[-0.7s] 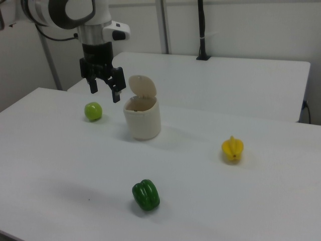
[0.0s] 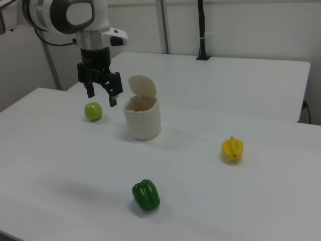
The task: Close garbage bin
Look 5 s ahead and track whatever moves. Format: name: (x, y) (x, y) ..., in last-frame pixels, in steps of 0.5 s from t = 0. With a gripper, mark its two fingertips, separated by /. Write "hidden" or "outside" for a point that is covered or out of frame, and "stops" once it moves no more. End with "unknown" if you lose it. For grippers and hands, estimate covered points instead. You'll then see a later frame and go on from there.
cream garbage bin lid: (142, 86) (142, 86) (142, 86) (142, 86) (142, 86) (142, 86) (142, 86) (142, 86) (142, 87) (141, 95) (140, 101)
gripper: (113, 105)/(93, 97) (107, 112)/(97, 108) (110, 112)/(109, 112) (117, 107)/(117, 107) (133, 83)/(133, 83) (138, 68)/(137, 67) (138, 62)/(138, 62) (143, 71)/(142, 71) (142, 75)/(142, 75) (136, 92)/(136, 91) (133, 103)/(133, 103)

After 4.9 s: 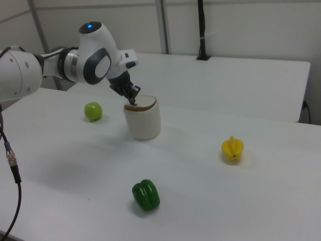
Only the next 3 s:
gripper: (133, 102)/(133, 102) (133, 108)/(133, 108) (134, 108)/(133, 108) (135, 101)/(135, 101) (125, 104)/(125, 103) (115, 104)/(107, 99) (115, 103)/(99, 92)

